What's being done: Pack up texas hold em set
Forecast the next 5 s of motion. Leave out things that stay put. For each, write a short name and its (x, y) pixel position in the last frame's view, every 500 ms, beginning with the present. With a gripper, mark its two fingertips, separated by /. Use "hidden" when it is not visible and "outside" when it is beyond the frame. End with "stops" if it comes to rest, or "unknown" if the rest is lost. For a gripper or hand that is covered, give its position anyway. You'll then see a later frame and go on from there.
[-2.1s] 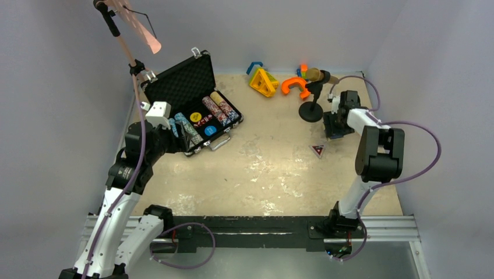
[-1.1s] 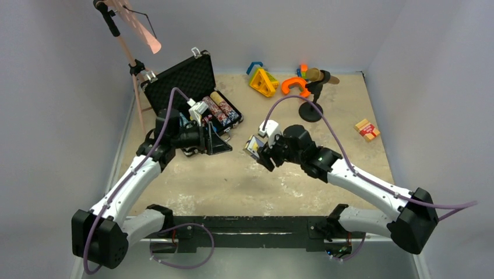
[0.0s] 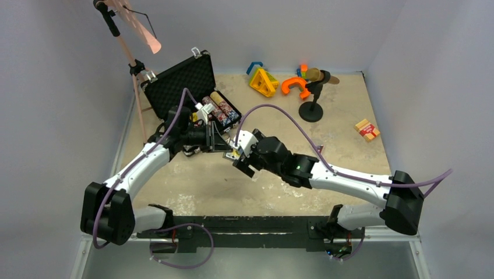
blue card deck: (232, 155) (210, 127) (193, 118) (192, 109) (193, 110) (193, 113) stops
robot's left gripper: (230, 149)/(232, 149) (199, 124)/(201, 122) (186, 119)/(188, 116) (186, 109)/(188, 107) (186, 110)/(188, 108) (186, 115)/(188, 113) (182, 120)/(191, 110) (179, 119)/(186, 113) (183, 116)/(188, 113) (188, 114)/(192, 112) (191, 114)/(196, 111)
robot's right gripper: (240, 161)/(252, 142) (244, 147)/(261, 130) (249, 150)/(268, 133) (249, 152)/(268, 135) (249, 153)/(267, 136) stops

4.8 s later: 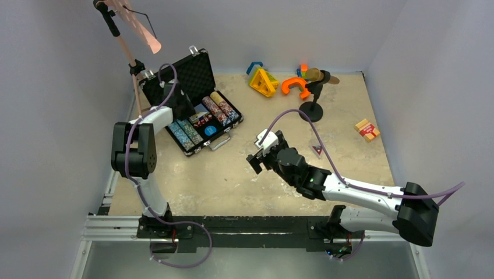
red and yellow card box: (367, 129) (367, 129) (367, 129) (366, 130) (365, 130) (364, 127) (359, 121) (353, 118) (347, 116) (341, 115) (340, 115)
robot's left gripper: (191, 114)/(196, 112) (191, 108)/(202, 106) (190, 102)/(205, 100) (191, 108)/(207, 107) stops
robot's right gripper: (249, 155)/(267, 139) (272, 136)/(294, 128) (339, 122)/(360, 133) (363, 120)/(376, 137) (361, 121)/(372, 138) (359, 120)/(371, 135) (351, 117)/(367, 125) (337, 115)/(353, 120) (332, 108)/(351, 109) (330, 111)/(348, 108) (332, 112)/(349, 108)

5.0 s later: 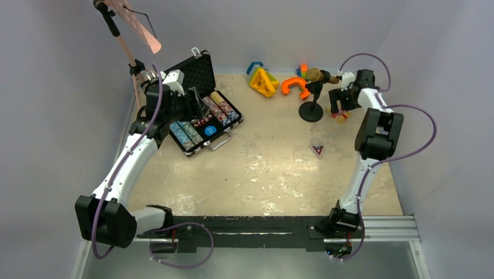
red and yellow card box: (340, 115) (340, 115) (340, 115) (340, 115) (338, 113) (334, 115) (326, 117) (324, 119) (325, 118) (326, 120) (324, 132)
robot's right gripper: (332, 112)/(349, 108) (332, 114)/(349, 108) (329, 118)/(344, 112) (327, 112)/(344, 110) (341, 98)/(358, 100) (329, 109)/(344, 113) (314, 121)/(331, 123) (314, 121)/(333, 125) (315, 119)/(333, 125) (320, 120)/(332, 124) (320, 133)/(332, 137)

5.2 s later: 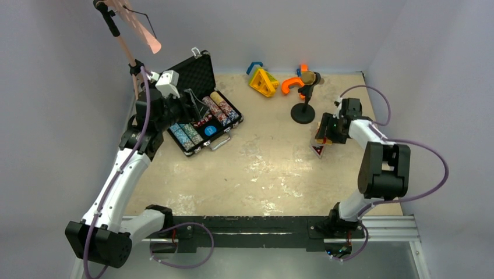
red and yellow card box: (323, 136) (275, 138) (248, 149) (240, 153) (235, 149) (223, 139) (211, 128) (204, 122) (206, 122) stops
robot's left gripper: (193, 107)/(208, 107) (225, 139)/(234, 140) (235, 146)/(242, 146) (237, 151)/(239, 151) (234, 147)/(236, 147) (203, 135)/(205, 133) (194, 133)/(196, 130) (199, 125)/(201, 122) (200, 127)/(202, 124) (204, 124)/(206, 122) (204, 126)/(209, 120)
robot's right gripper: (317, 137)/(330, 141) (277, 149)/(288, 142) (251, 163)/(258, 150) (245, 166)/(251, 152) (248, 153)/(264, 136) (256, 144)/(275, 129) (260, 149)/(279, 135) (262, 150)/(282, 137) (264, 151)/(283, 138) stops

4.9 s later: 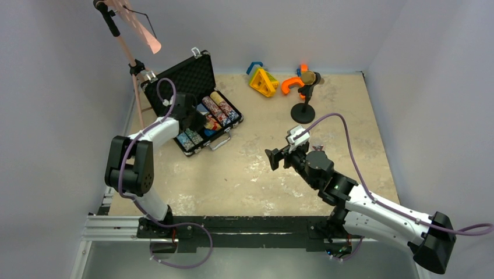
robot's left gripper: (205, 124)/(208, 121) (191, 126)/(203, 116) (194, 126)/(206, 119) (199, 130)/(209, 125) (200, 131)/(210, 126) (197, 125)/(208, 121) (192, 121)/(209, 118) (186, 130)/(204, 131) stops
robot's right gripper: (266, 149)/(286, 137) (266, 149)/(286, 137) (266, 150)/(285, 138) (266, 149)/(286, 138) (270, 146)/(291, 136) (270, 146)/(291, 136) (302, 132)/(325, 134) (308, 136)/(330, 139) (309, 141)/(328, 142) (310, 142)/(324, 142) (311, 142)/(321, 141)

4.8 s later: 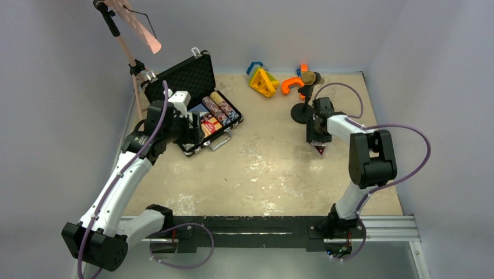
clear round dealer button: (316, 143) (311, 138) hidden hidden hidden hidden hidden hidden (206, 128) stops
robot's left gripper: (186, 132)/(204, 134) (184, 132)/(203, 133) (176, 131)/(196, 131) (173, 129)/(193, 130) (173, 129)/(193, 129) (173, 129)/(193, 129) (173, 129)/(193, 129) (175, 129)/(195, 130) (179, 130)/(198, 131) stops
robot's right gripper: (311, 142)/(321, 142) (305, 136)/(316, 135) (231, 123)/(240, 118) (210, 131)/(218, 125) (205, 130)/(213, 124) (205, 132)/(215, 123) (207, 133)/(218, 122) (247, 124)/(264, 115) (311, 140)/(331, 140) (310, 145)/(330, 145) (311, 145)/(330, 145)

